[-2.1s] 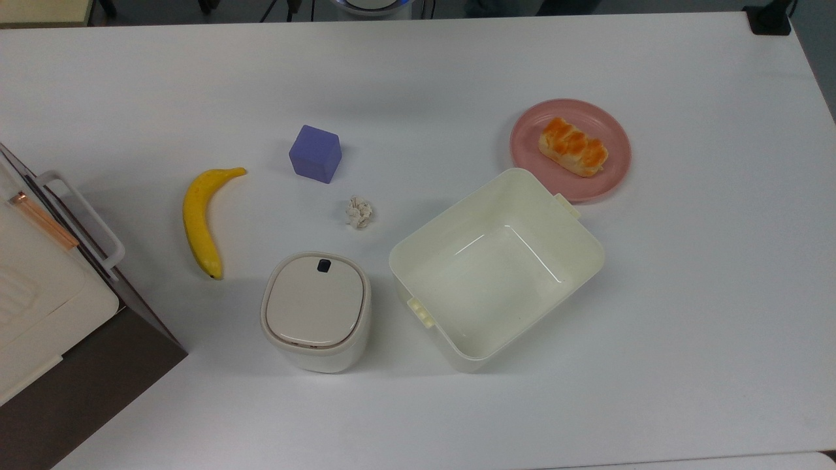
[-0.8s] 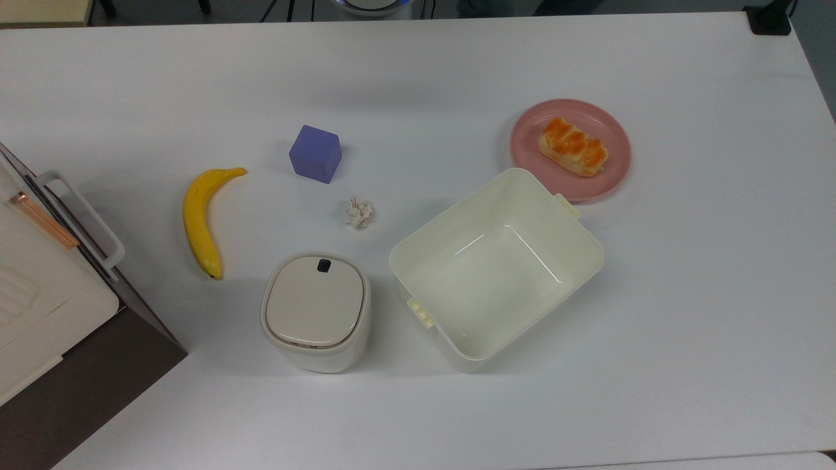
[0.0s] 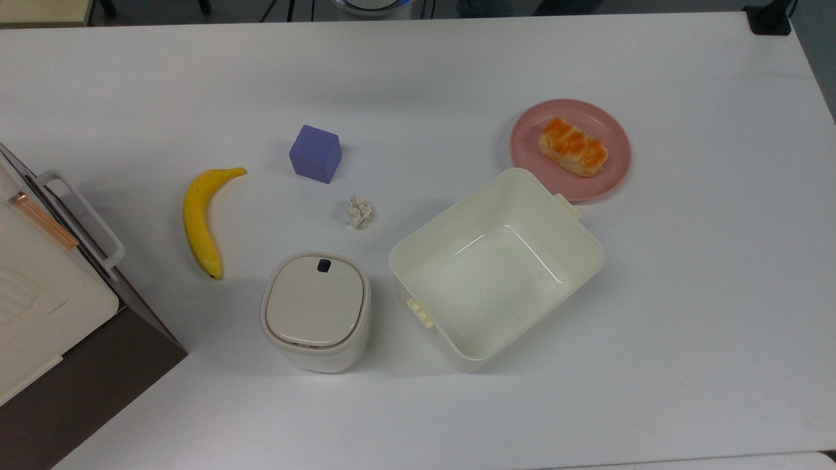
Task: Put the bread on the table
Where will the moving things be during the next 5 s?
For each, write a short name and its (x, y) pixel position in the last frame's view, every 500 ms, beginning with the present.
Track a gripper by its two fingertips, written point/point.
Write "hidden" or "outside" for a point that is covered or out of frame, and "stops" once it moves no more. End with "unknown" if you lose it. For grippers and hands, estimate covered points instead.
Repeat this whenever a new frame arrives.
gripper: outside outside outside outside (332, 9)/outside (475, 65)/(525, 38) (535, 118)/(566, 85) (555, 122)/(584, 89) (541, 146)/(569, 115) (535, 143)/(552, 121) (539, 135)/(542, 130)

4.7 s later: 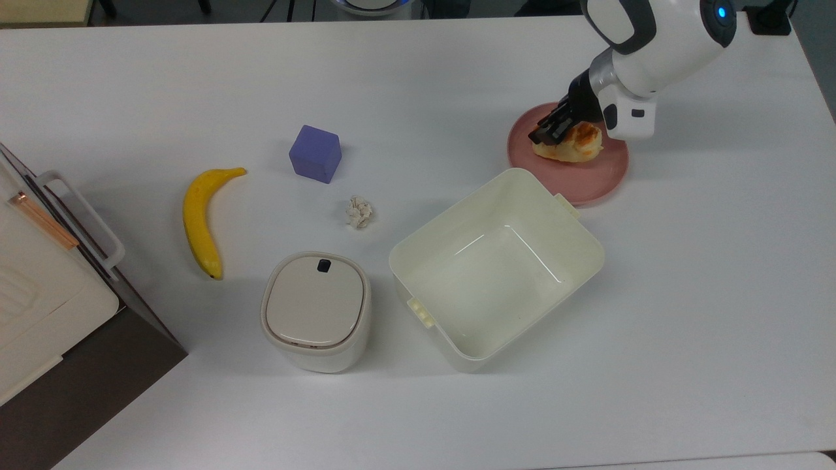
golden bread roll: (568, 141) (568, 141) (571, 136) (530, 123) (482, 110) (444, 115) (417, 129) (402, 137) stops
gripper: (536, 138)/(545, 127) (539, 135)/(542, 130) (541, 131)/(543, 128) (513, 114)/(516, 111) (447, 90)/(451, 88) (421, 93)/(425, 90) (398, 110)/(402, 108) (373, 114)/(394, 105) (349, 124)/(399, 110) (255, 88)/(326, 92) (204, 6)/(282, 13)

